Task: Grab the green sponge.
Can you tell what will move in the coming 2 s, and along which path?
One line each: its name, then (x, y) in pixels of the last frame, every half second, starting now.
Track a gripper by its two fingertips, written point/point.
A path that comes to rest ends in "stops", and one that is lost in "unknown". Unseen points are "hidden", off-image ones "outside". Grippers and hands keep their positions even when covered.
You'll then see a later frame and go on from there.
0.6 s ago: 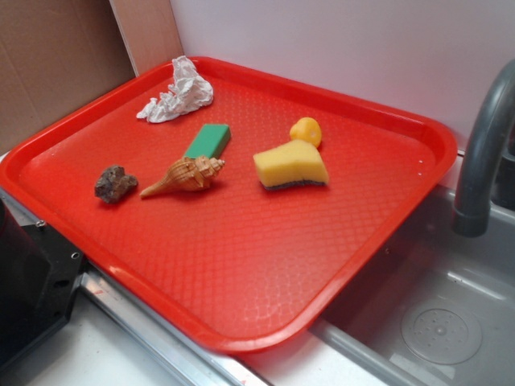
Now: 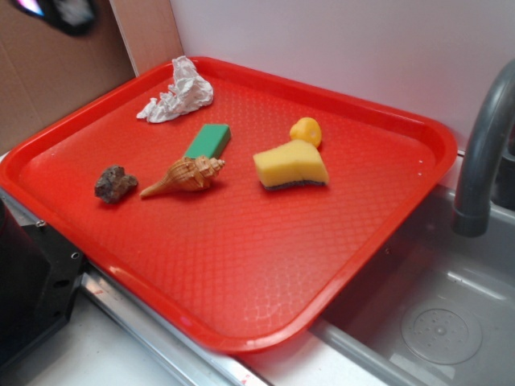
yellow sponge with dark scouring pad: (291, 166) (293, 165) (299, 163) (305, 161) (311, 159)
yellow rubber duck: (306, 133) (308, 133) (318, 134) (329, 135) (340, 137)
robot's right gripper: (44, 10)/(81, 22) (223, 84)/(256, 105) (278, 149)/(306, 189) (302, 148)/(332, 184) (299, 157)/(318, 177)

